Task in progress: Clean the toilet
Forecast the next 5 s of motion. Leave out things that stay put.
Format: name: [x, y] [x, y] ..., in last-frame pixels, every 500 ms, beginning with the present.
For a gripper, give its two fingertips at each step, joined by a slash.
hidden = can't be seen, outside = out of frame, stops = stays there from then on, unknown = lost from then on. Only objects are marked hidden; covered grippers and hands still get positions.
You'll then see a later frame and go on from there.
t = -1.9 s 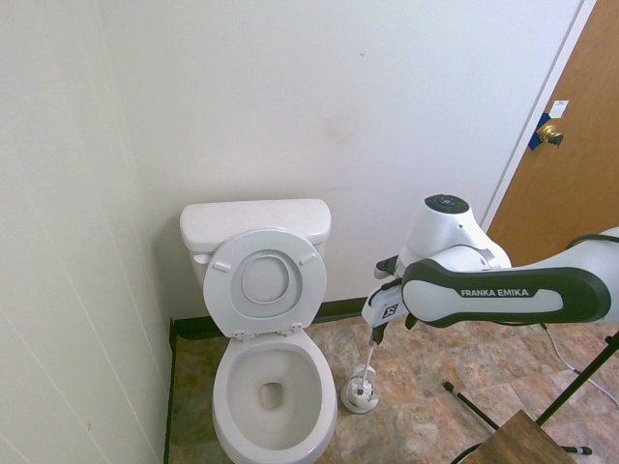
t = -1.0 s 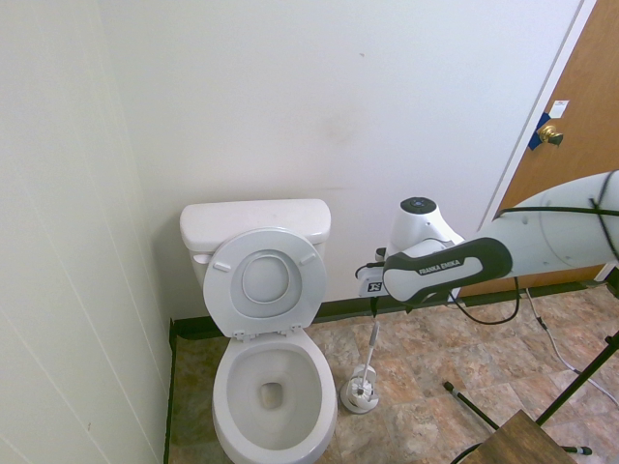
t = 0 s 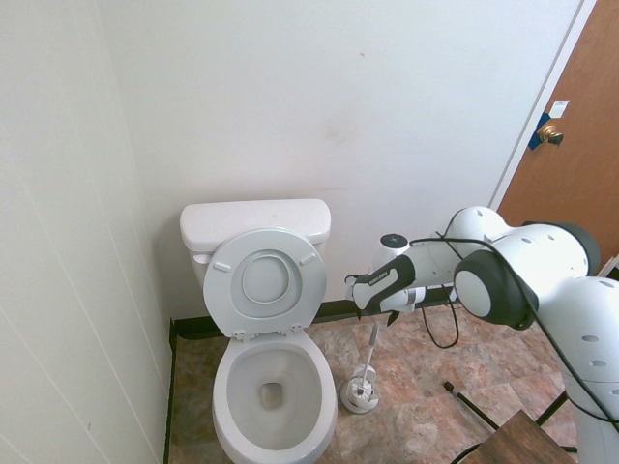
white toilet brush: [366, 366] [366, 366] [366, 366] [366, 366] [366, 366] [366, 365] [367, 365] [371, 365] [375, 366] [356, 370] [337, 374]
robot gripper: [359, 321]/[388, 326] [361, 323]/[386, 329] [363, 328]/[388, 335] [362, 335]/[386, 341] [363, 340]/[382, 345] [367, 337]/[379, 340] [371, 336]/[377, 337] [377, 340]/[383, 341] [382, 344]/[389, 345] [363, 344]/[371, 344] [345, 345]/[353, 343]

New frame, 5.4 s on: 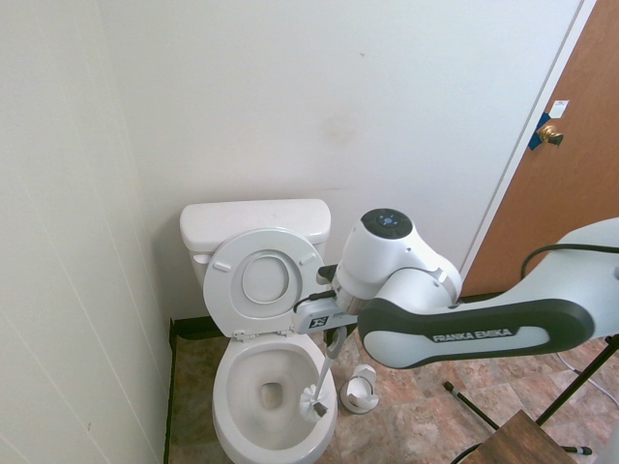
white toilet brush: [322, 377] [291, 386] [266, 382] [260, 369] [255, 365] [251, 373] [254, 384] [277, 387] [297, 373] [292, 354] [269, 358]
robot gripper: [330, 345]/[339, 342] [296, 354]/[304, 351] [269, 351]/[277, 349] [260, 341]/[267, 339] [251, 339]/[259, 337] [245, 346]/[253, 345] [246, 358]/[254, 355] [270, 361]/[278, 359] [292, 347]/[300, 345] [287, 327]/[294, 325] [262, 332]/[269, 329]

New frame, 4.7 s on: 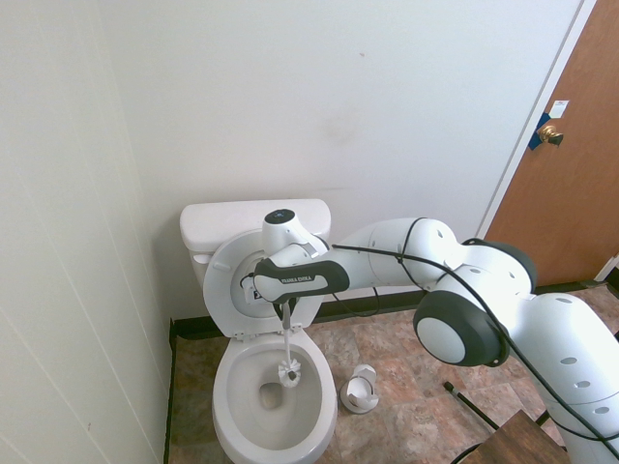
white toilet brush: [288, 348] [260, 363] [250, 378] [251, 366] [279, 333] [333, 309] [398, 331] [388, 343] [378, 351] [376, 361] [373, 365]
robot gripper: [282, 321]/[290, 319] [251, 337]/[259, 334] [239, 351]/[247, 348] [242, 338]/[250, 335] [276, 303]/[286, 300] [340, 277]/[350, 275] [409, 300]/[419, 299] [396, 316]/[405, 315] [386, 323]/[394, 323] [383, 334]/[390, 335] [379, 339]/[387, 340]

